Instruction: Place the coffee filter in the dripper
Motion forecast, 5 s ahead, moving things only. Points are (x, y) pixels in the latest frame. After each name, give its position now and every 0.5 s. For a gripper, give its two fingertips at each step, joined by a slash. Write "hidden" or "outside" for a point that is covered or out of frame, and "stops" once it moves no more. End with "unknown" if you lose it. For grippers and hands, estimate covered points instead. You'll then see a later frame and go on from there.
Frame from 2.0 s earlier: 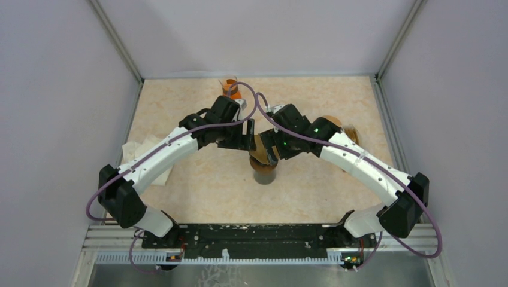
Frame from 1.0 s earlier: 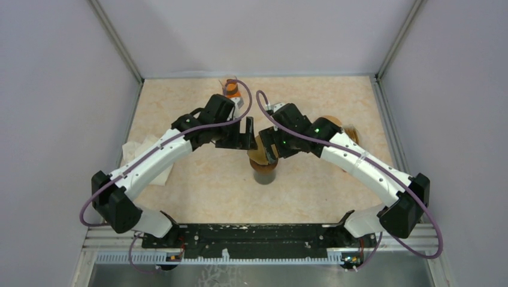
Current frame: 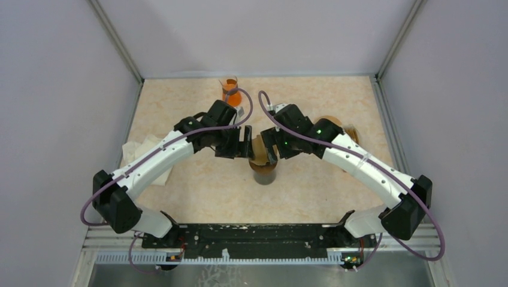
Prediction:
robot's right gripper: (269, 157)/(289, 150) (273, 160)/(292, 152) (269, 158)/(289, 150) (261, 160)/(279, 152) (263, 169)/(279, 159) (264, 169)/(281, 159) (262, 166)/(279, 156) (264, 170)/(281, 160) (264, 169)/(282, 159) (264, 162)/(283, 151) (265, 154)/(285, 144)

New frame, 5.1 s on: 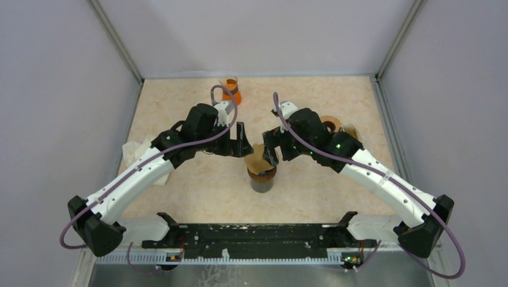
brown paper coffee filter: (260, 159) (260, 159) (261, 159) (261, 159) (260, 159) (261, 158) (261, 158) (262, 158) (262, 158) (266, 150) (271, 139)
glass dripper with wooden collar: (261, 175) (261, 175) (261, 175) (261, 175) (261, 175) (261, 175) (261, 175) (261, 175) (261, 175) (265, 168) (270, 158)
robot's left gripper: (233, 148)/(253, 151) (237, 147)/(252, 150) (246, 147)/(253, 149) (244, 150)/(254, 152) (238, 147)/(254, 151) (230, 158)/(247, 165) (234, 176)/(247, 185) (244, 178)/(256, 193) (250, 174)/(261, 187) (254, 167)/(263, 175) (262, 157)/(273, 164)
robot's right gripper: (263, 156)/(283, 146) (268, 157)/(279, 151) (274, 153)/(275, 153) (272, 154)/(276, 152) (269, 156)/(280, 150) (269, 151)/(287, 142) (275, 153)/(295, 141) (275, 153)/(295, 141) (276, 152)/(296, 140) (277, 151)/(298, 139) (278, 145)/(301, 135)

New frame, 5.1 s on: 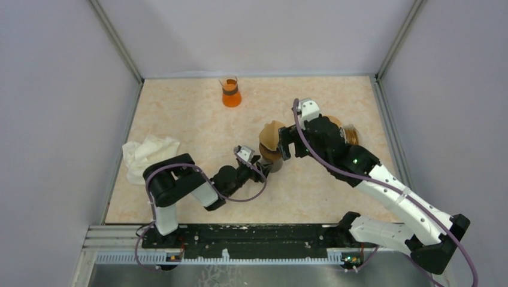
robot's left gripper: (261, 156)/(273, 163) (251, 156)/(266, 165) (243, 139)/(262, 148) (247, 123)/(266, 132) (249, 124)/(268, 133) (247, 125)/(265, 134) (246, 125)/(265, 134) (247, 125)/(265, 134) (247, 125)/(266, 134) (246, 124)/(266, 133) (244, 122)/(264, 131)

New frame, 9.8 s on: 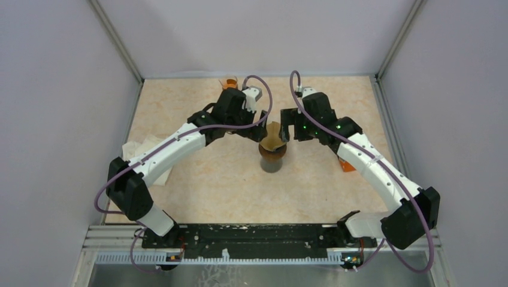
orange glass carafe: (231, 93) (231, 93) (231, 93) (231, 93) (231, 93) (231, 93) (229, 97) (227, 101) (223, 118) (227, 148) (230, 167)
robot's left gripper: (247, 125)/(266, 134) (246, 123)/(265, 131) (222, 104)/(241, 106) (211, 93)/(227, 88) (213, 85)/(226, 79) (214, 85)/(225, 81) (218, 85)/(221, 84) (221, 88)/(221, 88) (215, 106)/(215, 106) (221, 135)/(221, 135) (225, 154)/(225, 154)
robot's right gripper: (280, 134)/(303, 131) (280, 132)/(302, 129) (288, 130)/(310, 127) (294, 130)/(317, 126) (298, 132)/(322, 127) (299, 133)/(323, 128) (299, 133)/(323, 128) (300, 133)/(324, 128) (301, 132)/(325, 127) (299, 140)/(322, 134) (291, 158)/(310, 150)

